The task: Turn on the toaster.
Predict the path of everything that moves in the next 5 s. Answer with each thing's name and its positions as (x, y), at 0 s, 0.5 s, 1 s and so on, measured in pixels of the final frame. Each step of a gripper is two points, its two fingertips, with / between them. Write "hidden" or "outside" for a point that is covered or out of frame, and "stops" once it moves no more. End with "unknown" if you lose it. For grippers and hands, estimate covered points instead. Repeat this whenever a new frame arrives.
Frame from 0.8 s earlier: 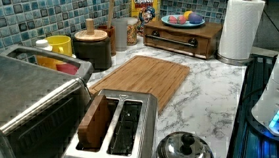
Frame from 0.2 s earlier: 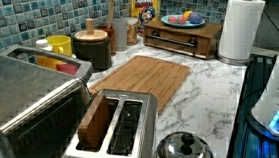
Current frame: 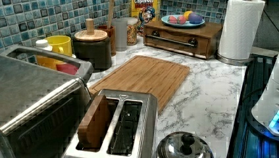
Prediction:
brown wooden toast slice: (94, 124) (94, 124) (94, 124) (94, 124) (94, 124) (94, 124) (94, 124) (94, 124) (95, 125) (95, 127) (97, 129)
black robot gripper: outside (121, 19)/(122, 18) (124, 27)/(125, 26) (125, 43)/(126, 41) (131, 59)/(132, 58) (137, 68)/(138, 66) (137, 76)/(138, 74) (136, 91)/(137, 89) (134, 98)/(135, 96) (132, 102)/(133, 100) (131, 106)/(132, 104)

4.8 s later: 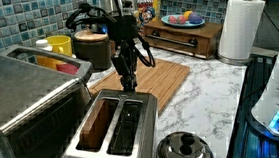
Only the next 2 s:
brown wooden toast slice: (96, 127) (98, 131) (101, 134) stops
black robot gripper: (131, 104)/(132, 103) (130, 109)/(131, 107) (129, 113)/(130, 111) stops

